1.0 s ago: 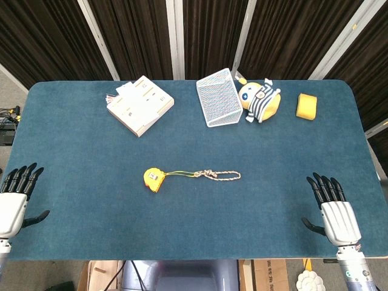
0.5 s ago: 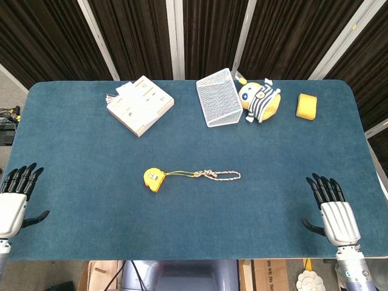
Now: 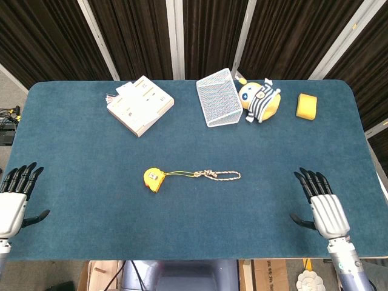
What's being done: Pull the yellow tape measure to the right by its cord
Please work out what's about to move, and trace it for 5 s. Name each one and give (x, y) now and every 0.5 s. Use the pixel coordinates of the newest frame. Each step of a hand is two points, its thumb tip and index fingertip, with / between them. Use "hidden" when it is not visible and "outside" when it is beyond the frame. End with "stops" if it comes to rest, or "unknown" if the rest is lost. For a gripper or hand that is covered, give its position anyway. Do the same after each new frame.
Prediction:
yellow tape measure: (154, 179) (154, 179) (154, 179) (154, 179) (154, 179) (154, 179) (154, 179) (154, 179) (154, 179) (156, 179) (176, 179)
right robot hand: (290, 214)/(295, 172) (262, 191)/(258, 169) (234, 186)/(231, 171) (235, 181)/(233, 171) (236, 180)/(236, 172) (237, 180)/(236, 173) (235, 179)/(235, 172) (236, 179)/(236, 173) (237, 179)/(237, 174) (246, 176)/(246, 172) (269, 171)/(269, 167)

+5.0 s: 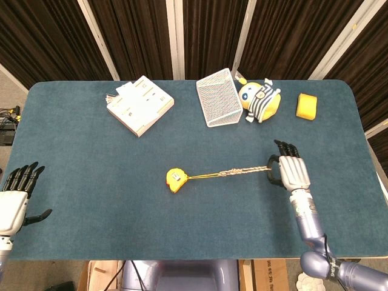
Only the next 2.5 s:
yellow tape measure: (176, 179) (217, 178) (257, 174) (287, 170) stops
right robot hand: (269, 171)/(269, 167) (310, 158)/(311, 154) (352, 147)/(354, 142) (381, 141)/(387, 133) (357, 153)/(376, 129) (316, 184)/(326, 148)

